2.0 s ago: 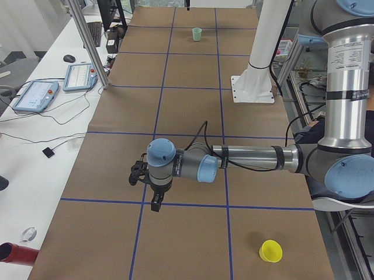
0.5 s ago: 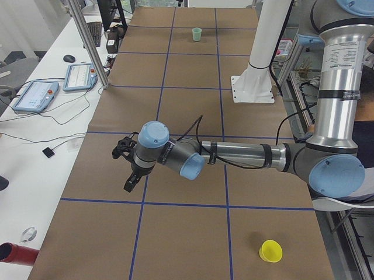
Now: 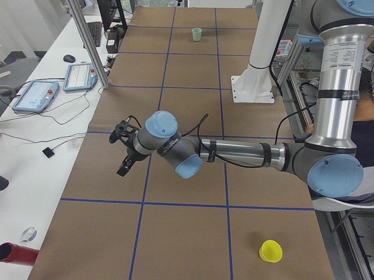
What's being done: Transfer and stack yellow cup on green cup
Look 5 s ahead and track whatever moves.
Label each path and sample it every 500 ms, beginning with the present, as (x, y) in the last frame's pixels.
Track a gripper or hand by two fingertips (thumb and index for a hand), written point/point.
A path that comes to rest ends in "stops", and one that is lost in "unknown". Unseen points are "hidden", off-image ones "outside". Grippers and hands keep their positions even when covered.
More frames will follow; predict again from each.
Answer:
robot's left gripper: (121, 172)/(133, 155) (119, 172)/(123, 154) (128, 185)/(124, 170) (149, 210)/(135, 200) (178, 227)/(156, 224) (210, 235)/(187, 241) (240, 233)/(221, 247) (254, 224)/(240, 242) (253, 225)/(241, 243) (259, 234)/(249, 253) (268, 239)/(261, 260)

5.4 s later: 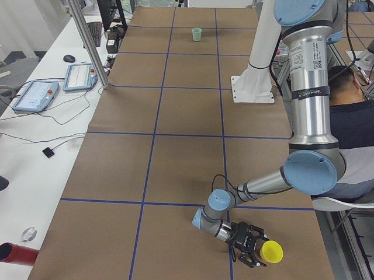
yellow cup: (271, 251) (272, 253) (272, 255) (273, 258) (273, 261) (275, 268) (276, 275) (262, 279) (240, 278) (218, 277) (190, 264)
robot's left gripper: (272, 243)/(267, 265) (275, 246)/(271, 269) (279, 249)/(275, 272) (281, 255)/(277, 274) (280, 258)/(276, 275) (282, 267)/outside (288, 278)/outside outside outside outside outside

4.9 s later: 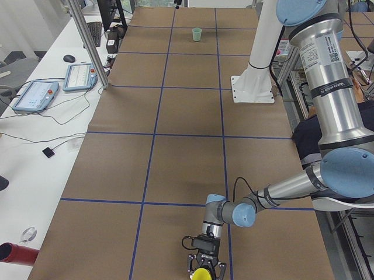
yellow cup: (202, 276) (159, 232) (116, 188) (105, 144) (118, 100) (138, 76) (162, 61) (186, 46) (186, 47) (186, 49) (186, 51)
robot's left gripper: outside (154, 267)/(143, 254) (108, 213)/(104, 200) (95, 151)/(99, 139) (112, 104)/(119, 95) (146, 75)/(156, 71) (173, 58)/(184, 56) (184, 52)/(194, 50) (184, 53)/(194, 51) (183, 54)/(193, 52) (182, 56)/(192, 56)
robot's right gripper: (178, 10)/(175, 4) (176, 9)/(175, 4) (176, 9)/(175, 4) (176, 9)/(175, 4) (176, 9)/(175, 4) (175, 9)/(174, 4) (171, 8)/(171, 5) (168, 14)/(169, 13) (173, 21)/(174, 22) (180, 32)/(181, 32) (184, 39)/(185, 39)

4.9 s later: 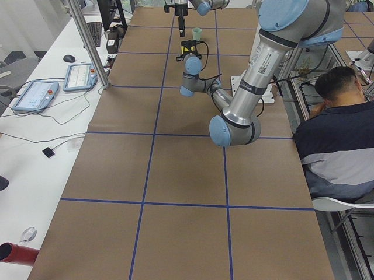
yellow cup: (186, 50) (186, 53) (186, 55) (187, 55) (187, 54) (187, 53) (188, 52) (187, 51) (184, 48) (181, 45) (179, 37)
person's left hand: (323, 108)/(324, 102) (323, 108)/(325, 102) (323, 108)/(325, 102) (323, 108)/(325, 102) (323, 108)/(325, 102) (323, 108)/(325, 102) (323, 108)/(326, 102) (323, 109)/(325, 103) (321, 111)/(321, 106) (319, 114)/(318, 109) (319, 116)/(317, 111)
robot's right gripper: (183, 38)/(184, 37) (188, 44)/(188, 43) (190, 51)/(190, 50) (190, 52)/(190, 50) (190, 53)/(190, 50) (190, 53)/(190, 51) (190, 54)/(190, 52) (190, 53)/(190, 53) (187, 51)/(187, 51) (184, 47)/(184, 47) (175, 38)/(175, 38)

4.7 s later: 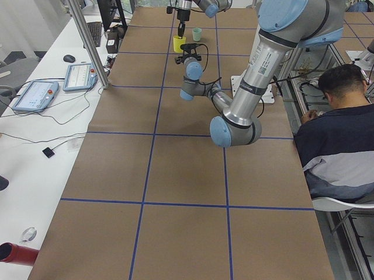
yellow cup: (179, 44) (178, 32) (176, 20) (175, 9) (178, 7) (181, 5) (182, 4) (183, 6) (185, 9) (190, 15) (194, 21)
person's left hand: (318, 115)/(316, 110) (319, 116)/(318, 112) (321, 118)/(319, 115) (322, 120)/(320, 117) outside outside outside outside (319, 103)/(318, 97) (318, 105)/(318, 99) (317, 106)/(318, 100)
robot's left gripper: (180, 57)/(194, 55) (177, 61)/(191, 58) (171, 71)/(184, 67) (157, 95)/(169, 89) (146, 123)/(157, 116) (137, 148)/(150, 141) (142, 174)/(152, 159) (157, 195)/(165, 176) (177, 200)/(181, 178) (181, 200)/(185, 178) (181, 200)/(185, 178)
robot's right gripper: (181, 43)/(181, 43) (171, 32)/(171, 31) (168, 18)/(168, 18) (175, 7)/(175, 7) (180, 2)/(180, 1) (182, 1)/(182, 1) (181, 1)/(181, 1) (181, 1)/(181, 1) (186, 9)/(186, 9) (194, 18)/(194, 17) (195, 20)/(195, 20)

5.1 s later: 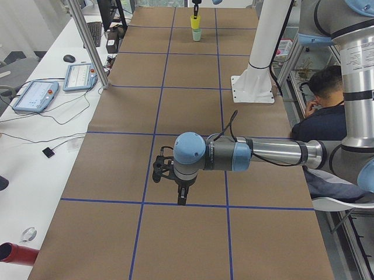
yellow cup: (195, 22) (196, 23) (196, 25) (196, 29) stops
person's left hand: (317, 107)/(318, 101) outside outside outside (320, 123)/(317, 120) (319, 123)/(316, 120) (319, 124)/(316, 120) (311, 122)/(308, 117) (310, 121)/(308, 116) (314, 121)/(311, 116) (318, 121)/(315, 117)
robot's left gripper: (181, 200)/(185, 178) (181, 199)/(185, 177) (181, 199)/(185, 177) (182, 199)/(185, 177) (182, 200)/(185, 178) (182, 200)/(185, 178) (182, 202)/(185, 179) (183, 202)/(186, 180) (180, 206)/(183, 184) (181, 211)/(184, 189) (181, 211)/(184, 189)
robot's right gripper: (195, 21)/(195, 21) (196, 22)/(196, 22) (196, 23)/(196, 22) (195, 23)/(195, 20) (194, 21)/(194, 17) (189, 9)/(188, 3) (191, 5)/outside stops

